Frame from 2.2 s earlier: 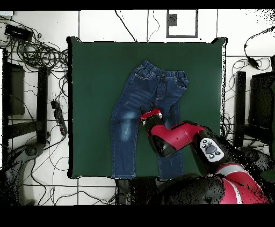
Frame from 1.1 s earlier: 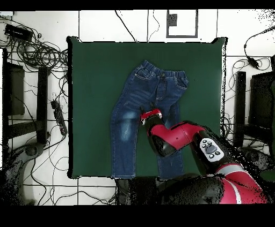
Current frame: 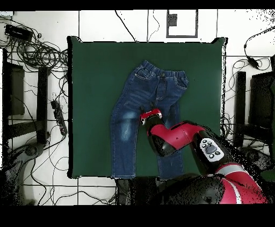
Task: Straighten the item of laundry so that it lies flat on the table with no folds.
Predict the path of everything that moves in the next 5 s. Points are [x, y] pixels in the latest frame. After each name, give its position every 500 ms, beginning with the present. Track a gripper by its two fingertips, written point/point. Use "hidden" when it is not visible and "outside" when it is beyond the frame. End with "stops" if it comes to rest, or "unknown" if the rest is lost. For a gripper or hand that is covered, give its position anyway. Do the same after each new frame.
gripper: [143, 107]/[150, 104] [143, 106]/[150, 104] [143, 106]/[150, 104] [143, 106]/[150, 104] [143, 106]/[150, 104] [149, 104]/[149, 104] [149, 104]/[149, 104] [147, 104]/[147, 104] [141, 100]/[141, 100] [146, 100]/[146, 100] [146, 100]/[146, 100]

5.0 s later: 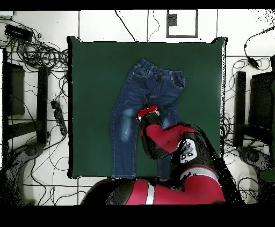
gripper: [146, 100]/[146, 100] [147, 100]/[147, 100] [146, 102]/[154, 98] [149, 98]/[157, 95] [157, 85]/[166, 82] [161, 81]/[170, 78] [161, 82]/[170, 80] [155, 78]/[164, 77] [144, 81]/[152, 79] [145, 85]/[153, 83] [153, 80]/[162, 80]

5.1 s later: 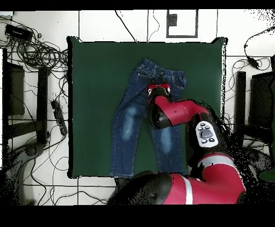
gripper: [156, 80]/[165, 79] [156, 79]/[165, 79] [156, 79]/[164, 78] [156, 79]/[164, 78] [156, 79]/[164, 78] [157, 79]/[163, 78] [160, 78]/[160, 78] [159, 77]/[159, 77] [152, 76]/[152, 76] [150, 74]/[150, 74] [152, 73]/[152, 73]

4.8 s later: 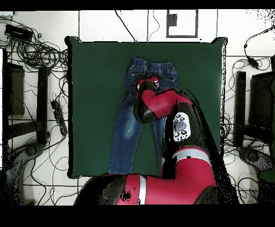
gripper: [151, 74]/[151, 74] [154, 73]/[154, 73] [154, 72]/[154, 72] [154, 71]/[154, 71] [155, 69]/[155, 69] [158, 68]/[158, 68] [158, 65]/[162, 65] [156, 63]/[165, 62] [161, 66]/[170, 65] [178, 75]/[186, 78] [168, 83]/[177, 86]

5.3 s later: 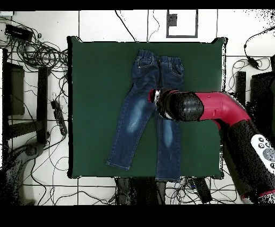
gripper: [156, 91]/[165, 93] [146, 120]/[155, 120] [141, 133]/[150, 133] [134, 129]/[142, 127] [129, 133]/[137, 130] [129, 144]/[136, 140] [128, 149]/[134, 145] [125, 150]/[132, 146] stops

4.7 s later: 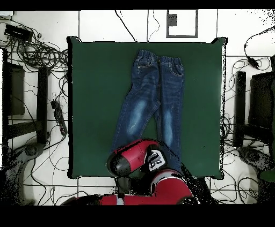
blue jeans: [152, 111] [152, 111] [152, 111] [152, 111] [152, 111] [152, 111] [152, 111] [152, 111] [152, 112] [152, 116] [151, 120]
gripper: [125, 149]/[132, 147] [125, 149]/[133, 147] [131, 147]/[132, 147] [132, 147]/[132, 147] [132, 147]/[132, 147] [132, 147]/[132, 147] [132, 147]/[132, 147] [132, 147]/[132, 147] [132, 148]/[132, 148] [135, 159]/[135, 159] [137, 166]/[137, 166]

